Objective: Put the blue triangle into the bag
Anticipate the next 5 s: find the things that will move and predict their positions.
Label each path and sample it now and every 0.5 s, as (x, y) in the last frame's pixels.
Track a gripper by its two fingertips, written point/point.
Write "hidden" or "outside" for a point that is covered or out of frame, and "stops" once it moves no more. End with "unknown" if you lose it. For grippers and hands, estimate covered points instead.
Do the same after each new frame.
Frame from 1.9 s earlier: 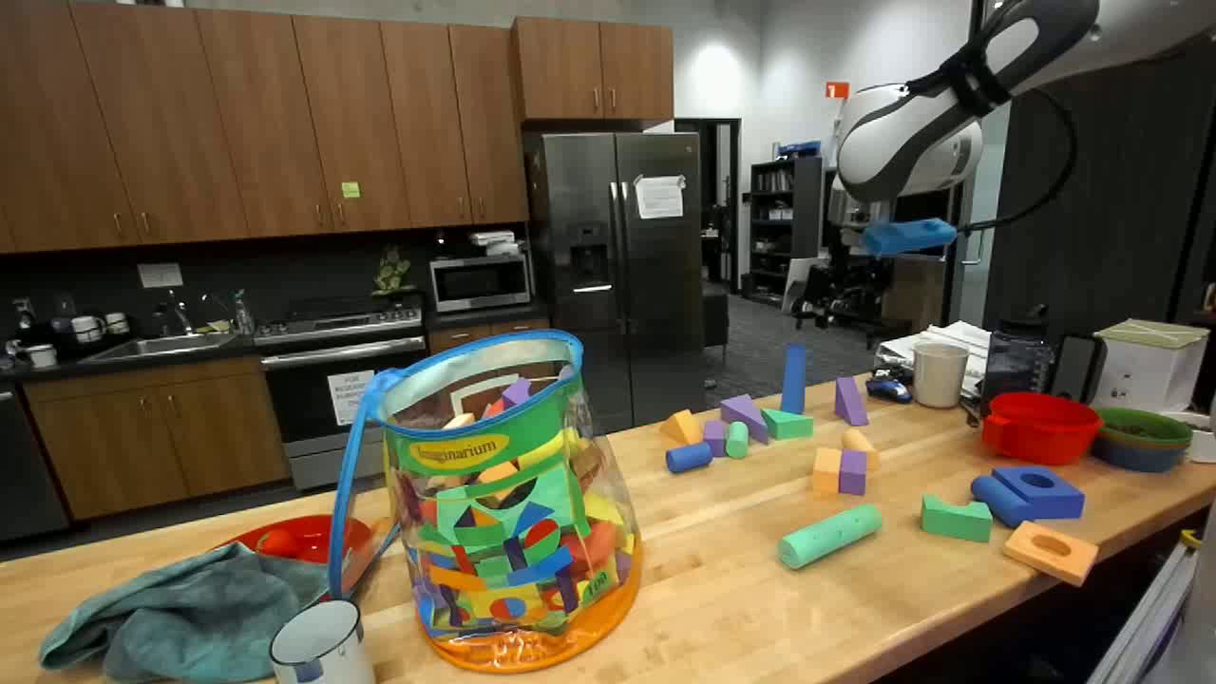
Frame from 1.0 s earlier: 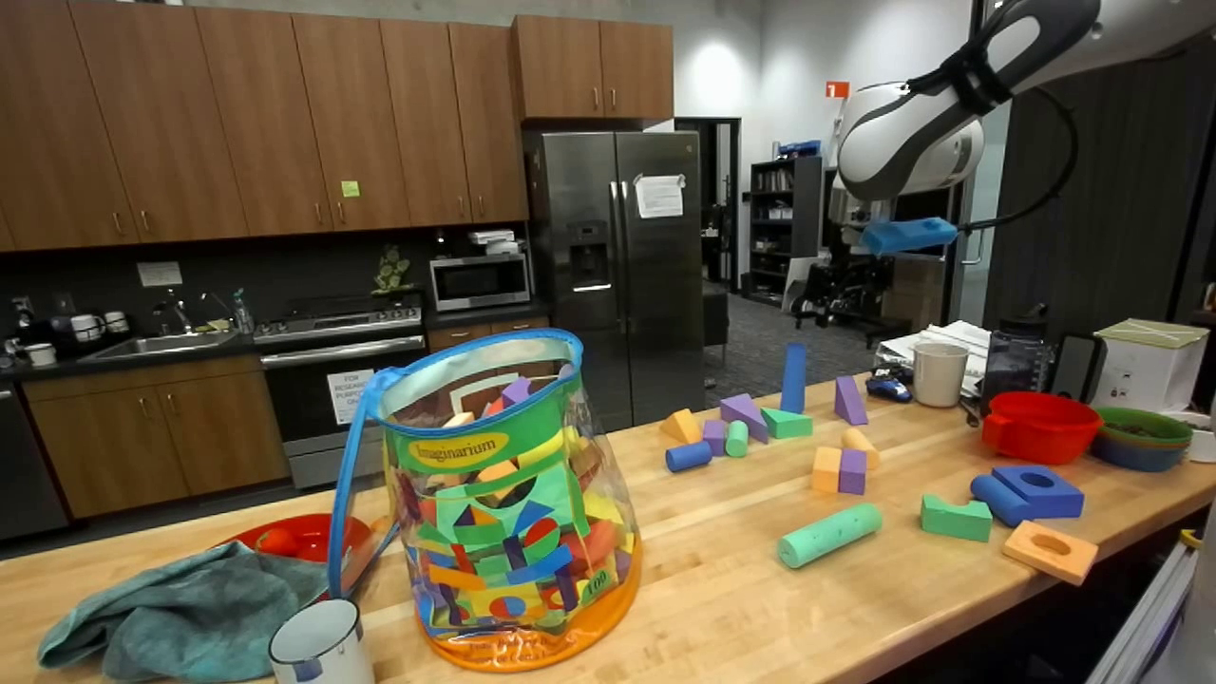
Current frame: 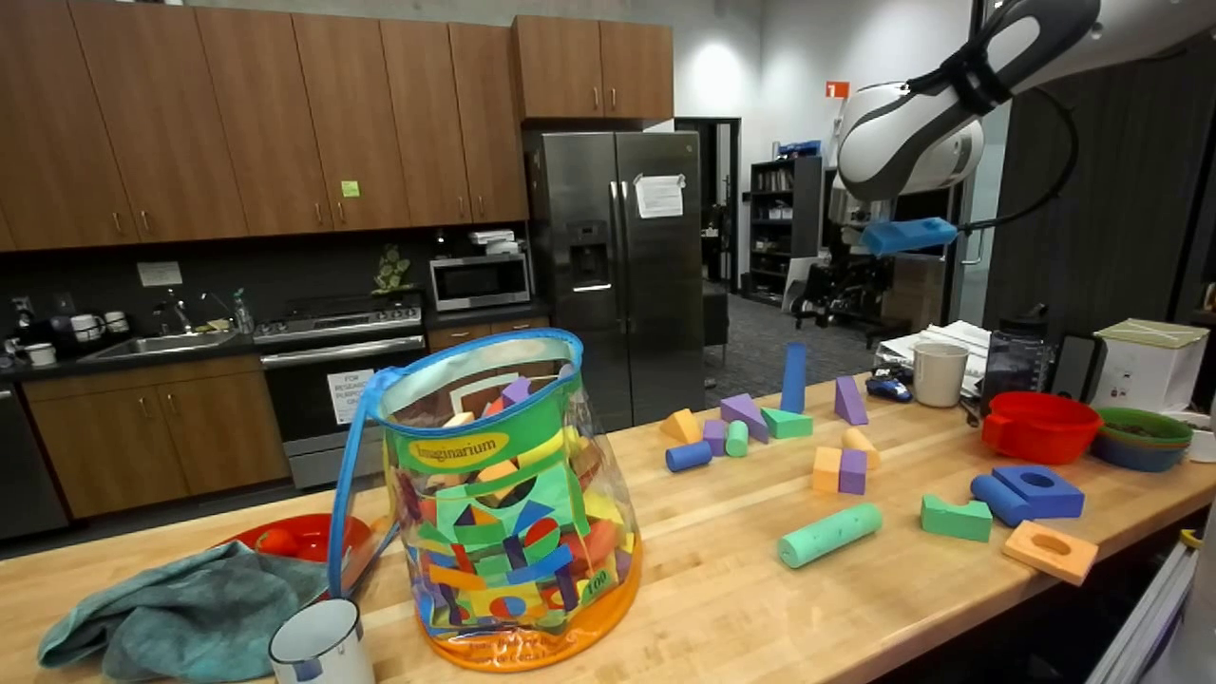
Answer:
black two-finger robot gripper: (798, 327)/(868, 338) (798, 326)/(864, 335) (795, 318)/(856, 323) (796, 312)/(853, 314) (789, 310)/(845, 313) (784, 313)/(837, 315) (778, 316)/(830, 317) (773, 320)/(824, 320) (769, 325)/(820, 323) (769, 330)/(819, 327) (772, 339)/(819, 334)

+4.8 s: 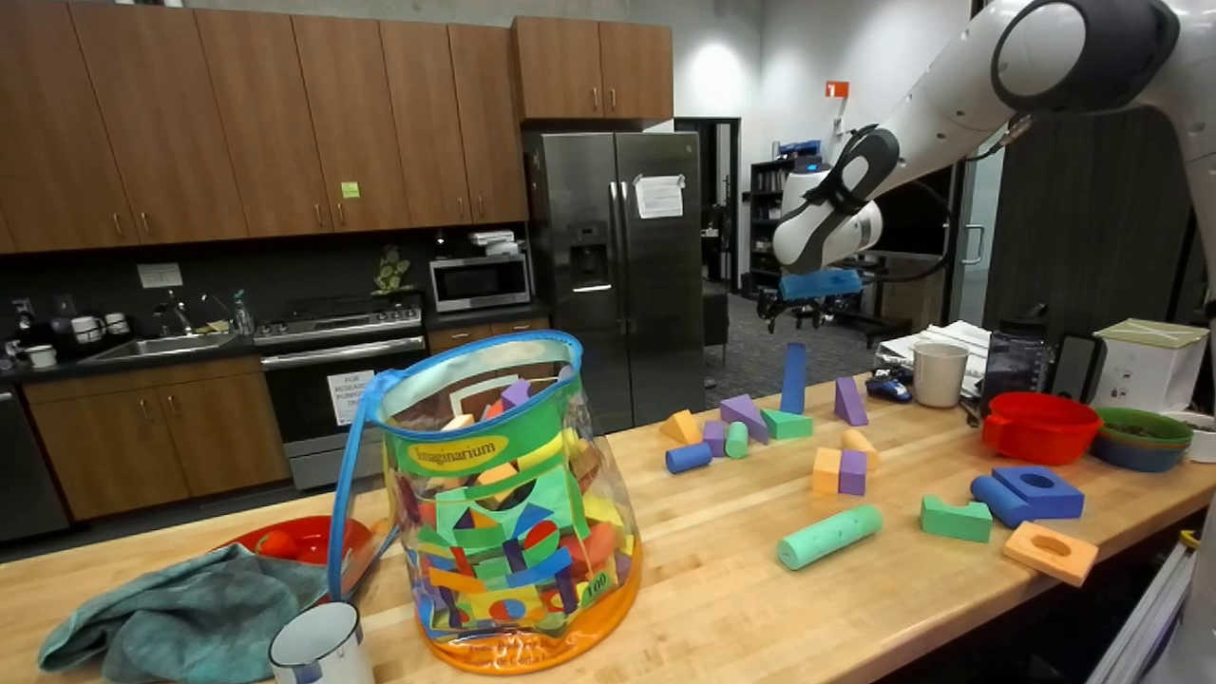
blue triangular foam block: (794, 380) (794, 380) (794, 380) (794, 380) (794, 380) (790, 377) (778, 362) (765, 347) (752, 331) (738, 316) (722, 317)
black two-finger robot gripper: (771, 332)/(819, 329) (773, 348)/(820, 342) (775, 363)/(821, 355) (772, 367)/(816, 360) (770, 369)/(809, 363) (777, 365)/(799, 361) (766, 347)/(787, 345) (755, 329)/(775, 328) (743, 308)/(762, 309) (730, 285)/(748, 288) (721, 276)/(738, 284)

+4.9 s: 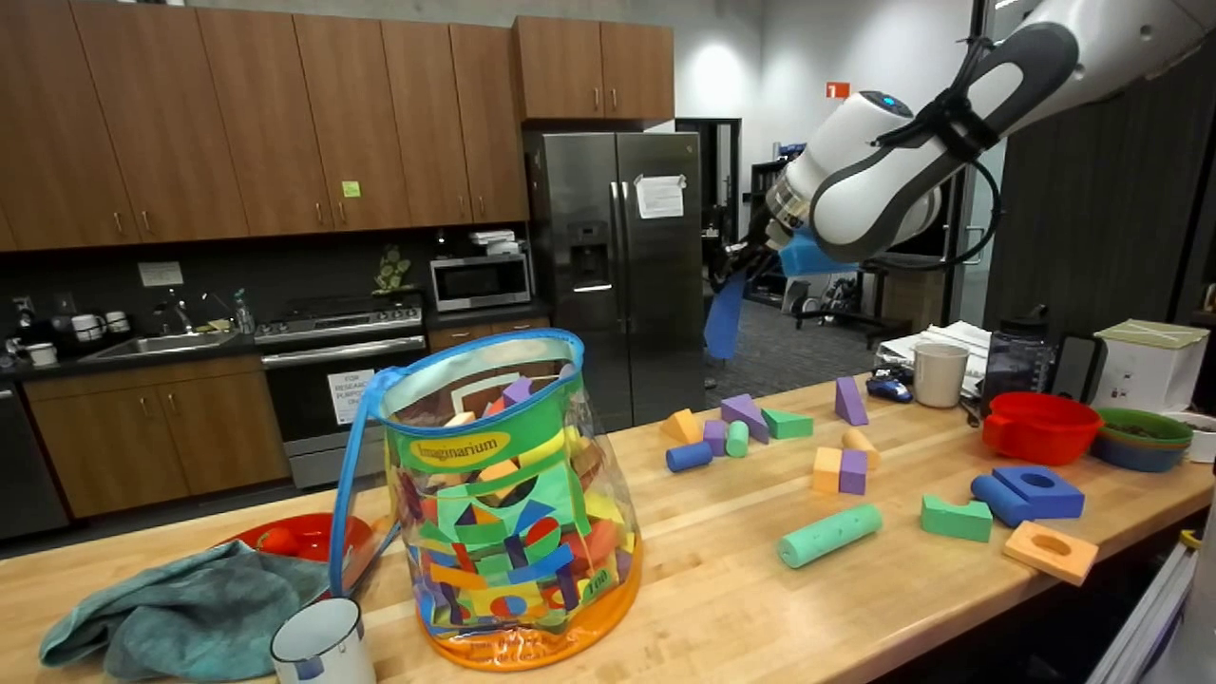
blue triangular foam block: (724, 317) (708, 312) (692, 306) (669, 287) (629, 288) (591, 284) (580, 228) (569, 173) (523, 148) (475, 126) (465, 122)
black two-finger robot gripper: (722, 277)/(739, 285) (715, 269)/(731, 278) (709, 260)/(724, 272) (688, 237)/(706, 252) (654, 227)/(675, 247) (622, 209)/(650, 234) (612, 153)/(644, 185) (603, 97)/(639, 136) (550, 80)/(587, 115) (494, 66)/(531, 96) (479, 72)/(516, 95)

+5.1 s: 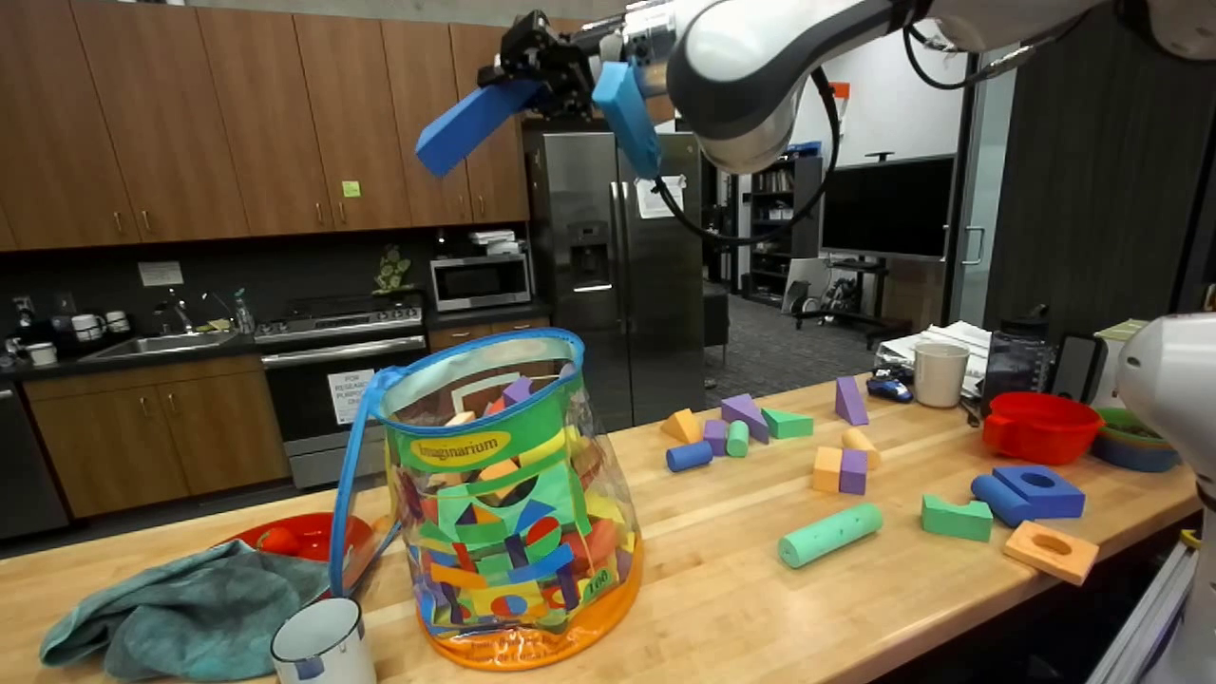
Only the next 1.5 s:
blue triangular foam block: (471, 125) (507, 395) stops
black two-finger robot gripper: (484, 78)/(521, 99) (501, 97)/(553, 144) (547, 131)/(585, 175) (627, 183)/(662, 207)

